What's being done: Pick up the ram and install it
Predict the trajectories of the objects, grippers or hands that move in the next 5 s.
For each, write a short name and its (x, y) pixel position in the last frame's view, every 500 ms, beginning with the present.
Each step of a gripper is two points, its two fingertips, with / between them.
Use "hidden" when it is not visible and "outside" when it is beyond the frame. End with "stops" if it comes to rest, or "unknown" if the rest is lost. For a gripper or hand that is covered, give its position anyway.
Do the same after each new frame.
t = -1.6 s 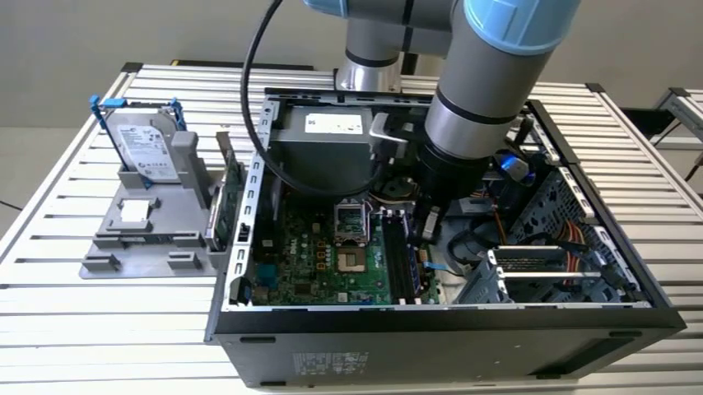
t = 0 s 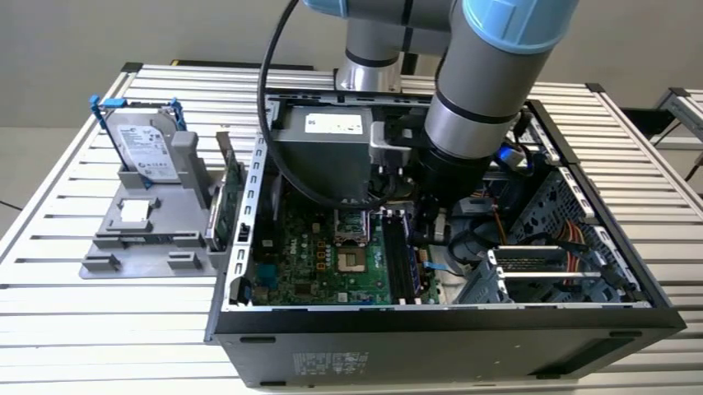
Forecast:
RAM stick: (418, 238) (418, 238) (418, 238) (417, 238) (417, 240) (416, 242) (415, 244) (415, 246) (414, 247) stops

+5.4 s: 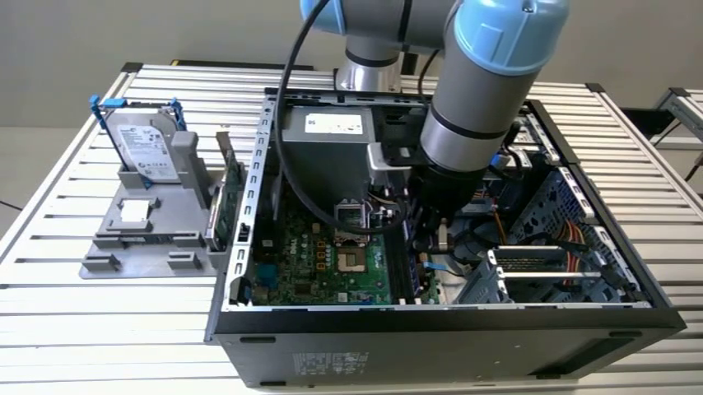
gripper: (414, 251)/(414, 251) (413, 252)/(413, 252) (413, 252)/(413, 252) (415, 247)/(415, 247) (417, 241)/(417, 241) (418, 238)/(418, 238) (419, 236)/(419, 236) (419, 233)/(419, 233) (421, 231)/(421, 231) stops

